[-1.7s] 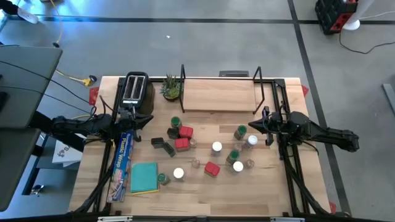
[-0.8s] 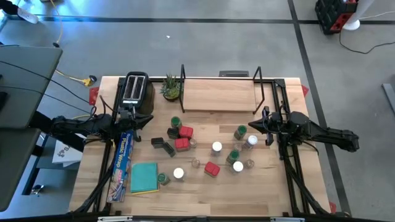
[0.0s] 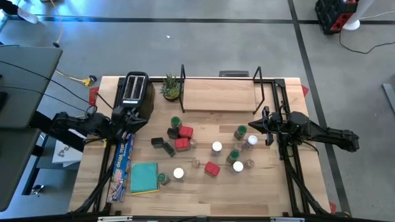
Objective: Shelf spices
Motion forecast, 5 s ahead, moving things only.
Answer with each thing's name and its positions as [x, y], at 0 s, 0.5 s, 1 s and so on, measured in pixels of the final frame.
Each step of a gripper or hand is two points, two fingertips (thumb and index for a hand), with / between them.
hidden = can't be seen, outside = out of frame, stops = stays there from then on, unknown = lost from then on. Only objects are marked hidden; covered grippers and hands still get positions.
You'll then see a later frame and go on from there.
robot's left gripper: [148, 122]/[148, 122] [155, 113]/[155, 114] [167, 103]/[172, 111] [172, 111]/[179, 117] [173, 114]/[180, 120] [171, 109]/[178, 117] [167, 111]/[175, 119] [172, 117]/[180, 123] [171, 116]/[180, 123] [170, 112]/[177, 120] [171, 118]/[177, 126]

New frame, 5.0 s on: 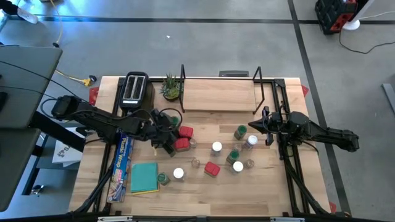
green-lidded spice jar: [175, 123] [178, 125] [180, 126] [180, 126] [181, 126] [188, 118] [196, 104] hidden hidden [196, 93] [198, 92]
robot's left gripper: [171, 118]/[177, 126] [176, 120]/[178, 130] [179, 122]/[179, 133] [181, 120]/[180, 132] [183, 122]/[181, 131] [189, 110]/[190, 118] [195, 96]/[198, 104] [200, 89]/[204, 96] [198, 84]/[202, 91] [196, 82]/[201, 90] [188, 80]/[192, 87]

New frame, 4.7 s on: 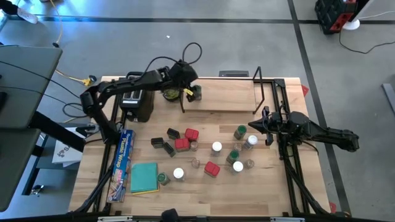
green-lidded spice jar: [196, 93] [200, 92] [203, 92] [202, 93] [203, 94] [213, 101] [213, 101] [214, 101] [214, 101] [208, 90] [197, 80]
human hand: outside outside outside outside outside outside outside outside outside [184, 214]/[193, 213] [173, 202]/[182, 200]
robot's left gripper: [193, 78]/[197, 86] [190, 85]/[193, 90] [204, 90]/[205, 92] [196, 80]/[197, 82] [199, 87]/[200, 87] [210, 95]/[210, 95] [210, 92]/[210, 102] [214, 92]/[214, 105] [215, 92]/[217, 103] [209, 84]/[212, 91] [196, 71]/[200, 77]

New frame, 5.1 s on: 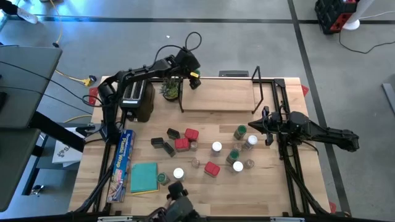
human hand: [170, 199]/[180, 197] [168, 196]/[178, 195] [167, 196]/[178, 194] [167, 197]/[178, 195] [168, 196]/[179, 195] [169, 194]/[179, 193] [170, 194]/[181, 194] [172, 187]/[182, 191] [171, 188]/[181, 191] [168, 191]/[178, 191] [164, 195]/[175, 192]
robot's left gripper: [195, 70]/[198, 76] [193, 70]/[197, 77] [192, 70]/[197, 78] [194, 66]/[198, 75] [192, 67]/[195, 71] [194, 63]/[197, 69] [193, 67]/[193, 77] [193, 70]/[192, 79] [192, 71]/[192, 80] [189, 73]/[190, 81] [185, 72]/[188, 80]

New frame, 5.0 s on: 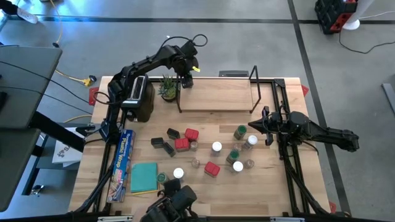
robot's left gripper: [185, 72]/[188, 80] [185, 71]/[188, 79] [185, 71]/[188, 79] [184, 70]/[188, 79] [184, 69]/[188, 79] [186, 62]/[190, 71] [186, 62]/[190, 72] [208, 104]/[207, 116] [195, 143]/[194, 156] [174, 128]/[176, 141] [169, 124]/[173, 136]
robot's right gripper: [248, 124]/[248, 124] [248, 124]/[248, 124] [248, 124]/[248, 124] [248, 124]/[248, 124] [248, 124]/[248, 124] [248, 124]/[248, 124] [248, 124]/[248, 124] [248, 124]/[248, 124] [248, 124]/[248, 124] [272, 96]/[272, 96] [239, 118]/[239, 118]

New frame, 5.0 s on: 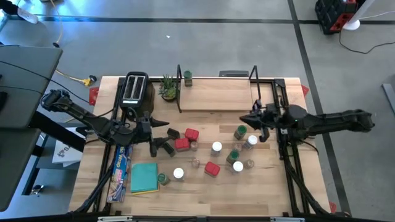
green-lidded spice jar: [240, 133] [240, 133] [240, 133] [240, 133] [240, 133] [239, 134] [239, 135] [238, 136] [234, 135] [217, 119] [199, 99]
robot's left gripper: [169, 124]/[173, 136] [169, 125]/[172, 138] [168, 125]/[172, 138] [168, 125]/[172, 138] [168, 125]/[172, 138] [168, 125]/[172, 138] [168, 124]/[172, 137] [168, 126]/[171, 138] [168, 127]/[171, 139] [166, 125]/[169, 138] [162, 121]/[165, 133]
robot's right gripper: [239, 118]/[239, 118] [229, 114]/[229, 114] [226, 109]/[226, 109] [218, 118]/[218, 118] [221, 127]/[221, 127] [230, 133]/[230, 133] [241, 131]/[240, 122] [244, 135]/[240, 124] [243, 134]/[239, 127] [220, 115]/[219, 106] [199, 98]/[200, 91]

